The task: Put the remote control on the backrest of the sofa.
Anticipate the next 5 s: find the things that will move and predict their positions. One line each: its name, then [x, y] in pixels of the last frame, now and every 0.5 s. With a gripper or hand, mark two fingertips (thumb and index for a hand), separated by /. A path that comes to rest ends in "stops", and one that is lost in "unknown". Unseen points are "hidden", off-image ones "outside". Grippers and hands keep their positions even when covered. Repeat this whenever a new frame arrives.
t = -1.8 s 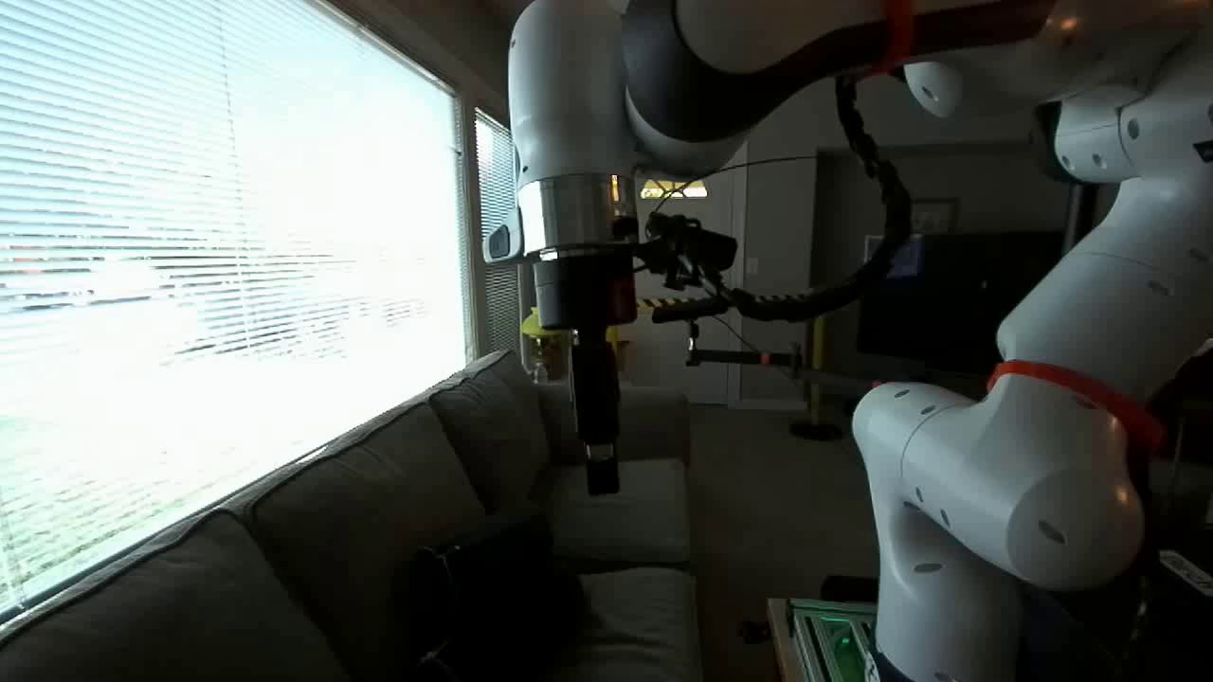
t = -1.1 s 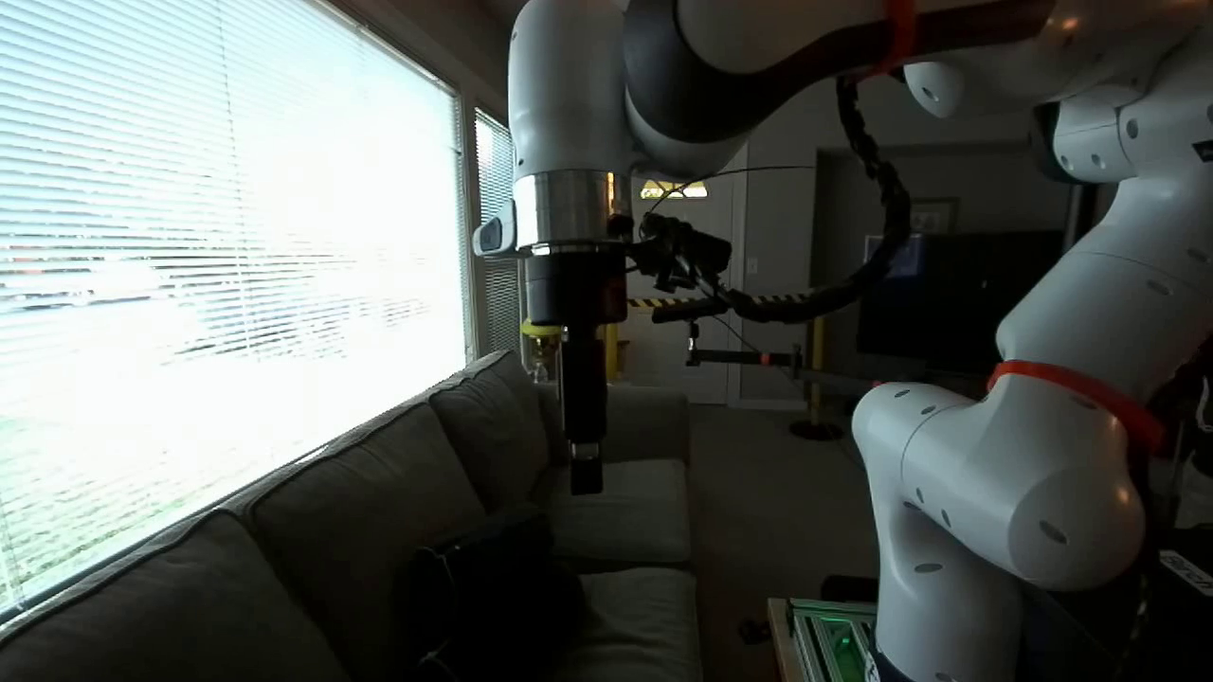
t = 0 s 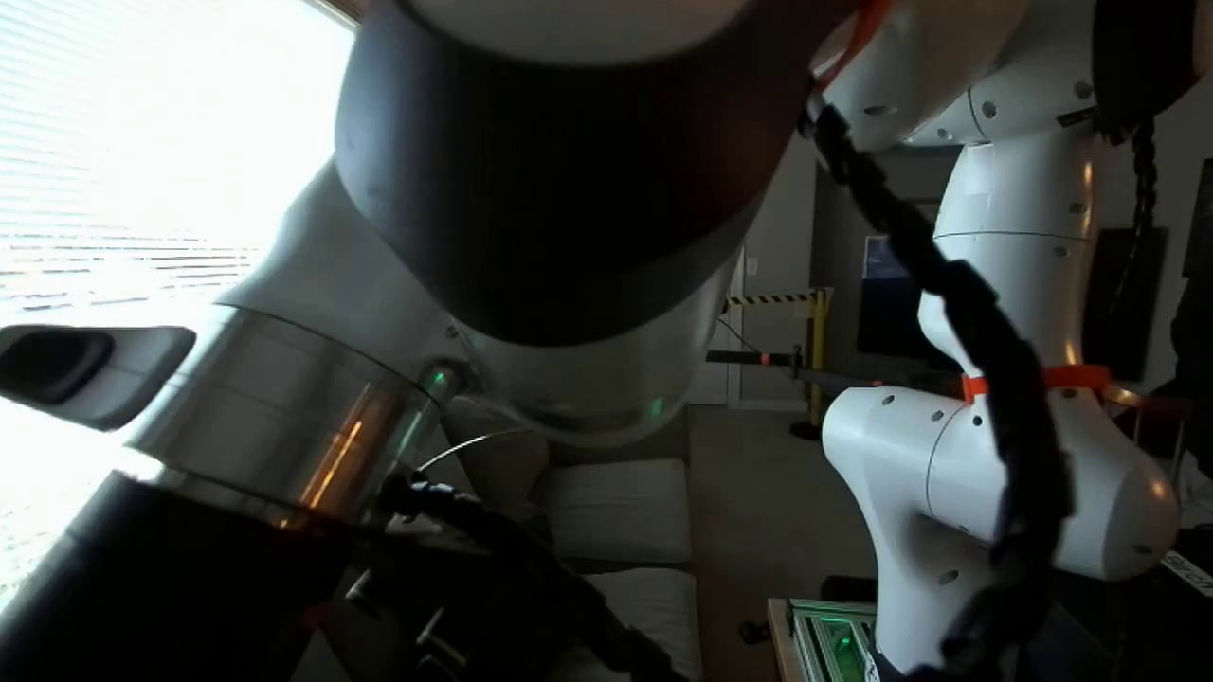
human hand: outside [1099, 303]/[1086, 324] outside outside outside outside [1175, 426]/[1136, 449] [1202, 434]/[1160, 458] [1205, 443]/[1169, 466] outside outside

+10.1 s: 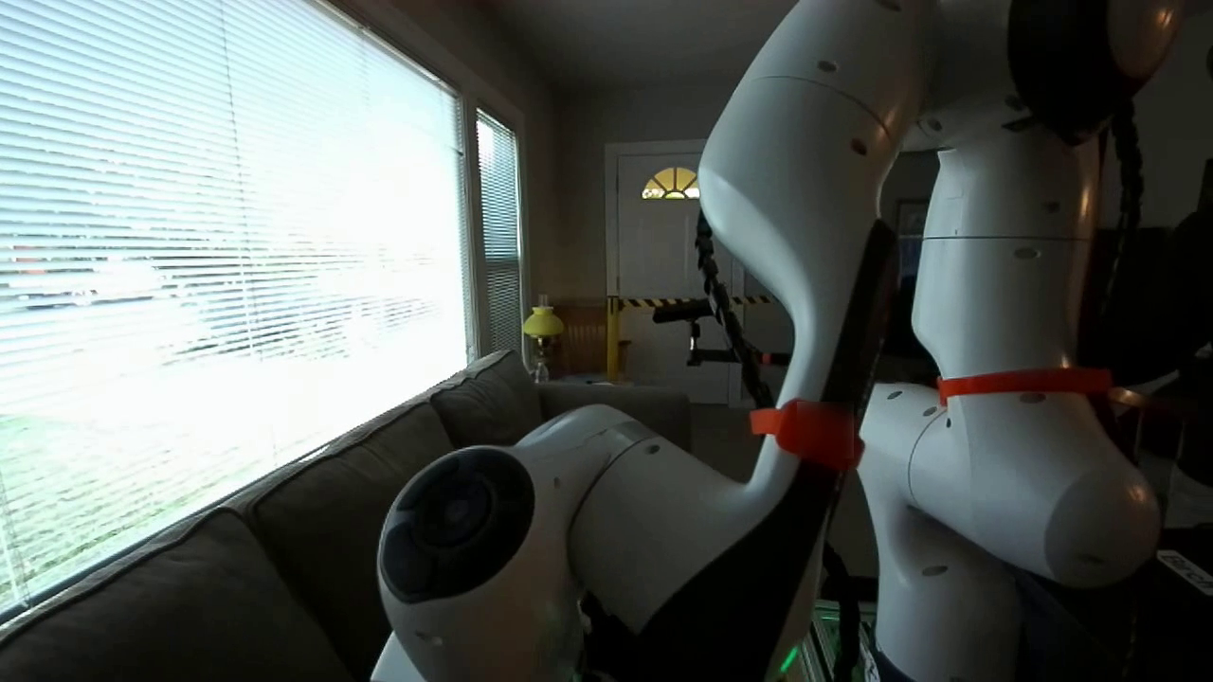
remote control: hidden [451, 654] [407, 620] [360, 583] [292, 544] [216, 520] [131, 500] hidden hidden hidden hidden
human hand: outside outside outside [1137, 322]/[1107, 345] [1111, 307]/[1083, 331] [1061, 280]/[1041, 300] [1074, 257]/[1052, 278] [1073, 262]/[1049, 285] [1072, 268]/[1046, 292] [1076, 271]/[1049, 296] [1087, 272]/[1060, 298]
gripper: outside [514, 608]/[523, 658] [461, 578]/[465, 627] [448, 566]/[448, 615] [367, 529]/[347, 576] [296, 524]/[264, 563] [192, 511]/[146, 545] [108, 590]/[52, 631] [50, 637]/outside [20, 658]/outside [4, 661]/outside

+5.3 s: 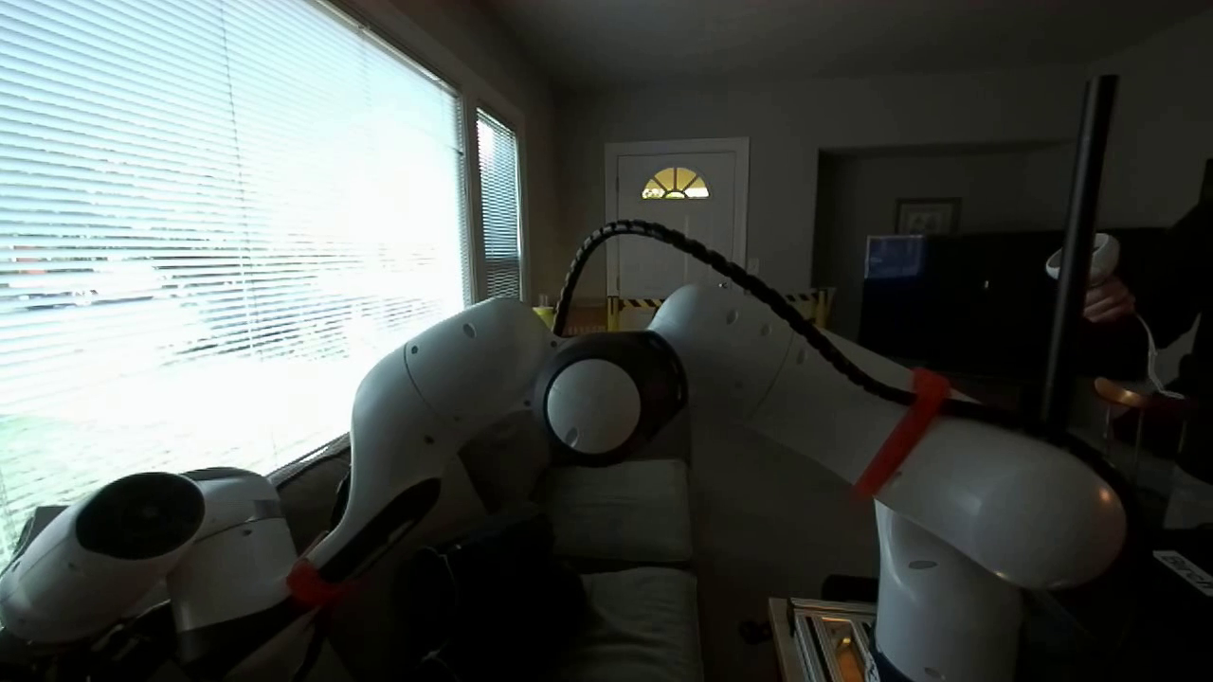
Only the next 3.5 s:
human hand: [1094, 273]/[1067, 299] [1121, 266]/[1093, 296] [1130, 268]/[1101, 299] [1126, 281]/[1096, 308] [1136, 273]/[1108, 301] [1143, 267]/[1116, 297] outside outside
gripper: [1, 662]/outside outside outside [7, 660]/outside [58, 648]/outside [74, 617]/outside [39, 525]/outside [68, 516]/outside

